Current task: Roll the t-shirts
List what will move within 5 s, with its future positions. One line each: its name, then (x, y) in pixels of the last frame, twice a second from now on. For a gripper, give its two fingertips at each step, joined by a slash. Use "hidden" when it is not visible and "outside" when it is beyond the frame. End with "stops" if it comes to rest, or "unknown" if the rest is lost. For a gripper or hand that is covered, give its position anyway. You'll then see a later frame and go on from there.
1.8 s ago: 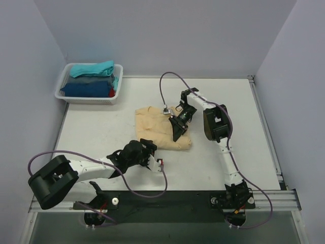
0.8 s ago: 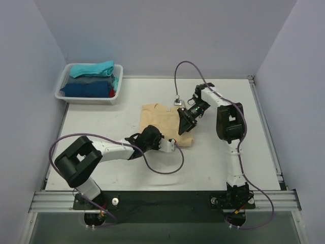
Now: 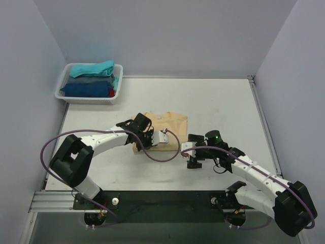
cream t-shirt: (160, 132) (161, 133) (163, 135) (165, 135) (170, 132) (175, 139) (178, 149) (180, 156) (183, 157) (183, 153) (183, 152)
robot's left gripper: (149, 147)/(149, 148) (149, 148)/(149, 149) (148, 145)/(148, 146) (152, 142)/(152, 142) (156, 134)/(156, 135) (160, 141)/(160, 141) (164, 152)/(164, 153) (166, 160)/(165, 161) (170, 158)/(169, 159) (169, 141)/(170, 144) (140, 111)/(150, 123)
robot's right gripper: (187, 160)/(188, 140) (179, 156)/(178, 137) (176, 142)/(175, 139) (180, 141)/(180, 139) (184, 141)/(184, 139) (189, 147)/(190, 146) (194, 153)/(195, 151) (197, 165)/(197, 163) (200, 164)/(200, 162) stops

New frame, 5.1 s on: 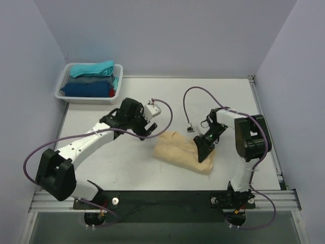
cream t-shirt: (183, 152) (184, 151) (185, 150) (186, 150) (184, 153) (176, 158) (173, 158) (172, 157) (172, 154) (172, 152) (172, 150)
robot's left gripper: (142, 121)/(151, 134) (161, 143)/(163, 160) (168, 146)/(166, 160) (170, 148)/(170, 152) (165, 153)/(164, 157) (156, 159)/(155, 164) (158, 160)/(157, 164) (156, 160)/(155, 163) (155, 161)/(155, 164) (157, 149)/(157, 150) (150, 132)/(154, 137)
robot's right gripper: (199, 162)/(200, 161) (201, 158)/(202, 157) (201, 157)/(202, 156) (200, 157)/(202, 157) (200, 125)/(210, 113) (199, 154)/(205, 136) (193, 180)/(191, 160) (189, 171)/(188, 159) (188, 159)/(189, 155) (189, 152)/(189, 150) (189, 151)/(190, 150)

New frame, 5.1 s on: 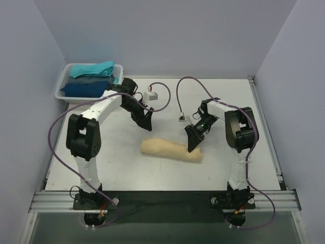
cream t-shirt: (172, 150) (172, 150) (173, 148) (172, 145) (171, 143) (170, 134) (156, 129) (148, 119) (127, 94) (92, 67) (81, 65)
robot's left gripper: (147, 123)/(152, 130) (158, 131)/(163, 147) (173, 141)/(172, 157) (178, 139)/(176, 155) (181, 138)/(179, 150) (178, 133)/(178, 138) (165, 132)/(166, 137) (159, 116)/(160, 121) (126, 66)/(129, 71) (94, 54)/(98, 59) (88, 55)/(90, 60)
robot's right gripper: (189, 151)/(190, 150) (188, 151)/(190, 151) (188, 150)/(189, 150) (188, 148)/(189, 149) (187, 145)/(188, 147) (201, 132)/(205, 134) (212, 134)/(218, 135) (215, 132)/(221, 133) (215, 134)/(221, 136) (214, 137)/(220, 140) (215, 142)/(222, 145)

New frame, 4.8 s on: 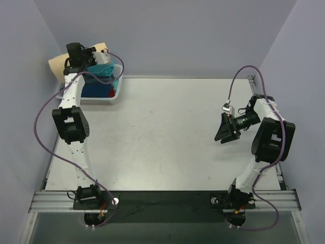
cream t-shirt: (79, 62) (85, 74) (78, 83) (80, 70) (81, 72) (87, 83) stops
robot's left gripper: (86, 52)/(89, 57) (92, 65)/(94, 70) (86, 74)/(88, 79) (87, 61)/(89, 66) (92, 72)/(93, 77) (95, 78)/(96, 83) (97, 85)/(97, 90) (96, 87)/(96, 91) (89, 79)/(92, 93) (74, 74)/(83, 88) (80, 98)/(97, 101)
robot's right gripper: (215, 139)/(221, 142) (217, 148)/(224, 150) (216, 151)/(224, 153) (214, 152)/(221, 154) (214, 152)/(221, 154) (213, 154)/(221, 155) (213, 156)/(220, 157) (212, 157)/(220, 158) (212, 157)/(220, 158) (211, 151)/(219, 149) (211, 111)/(226, 101)

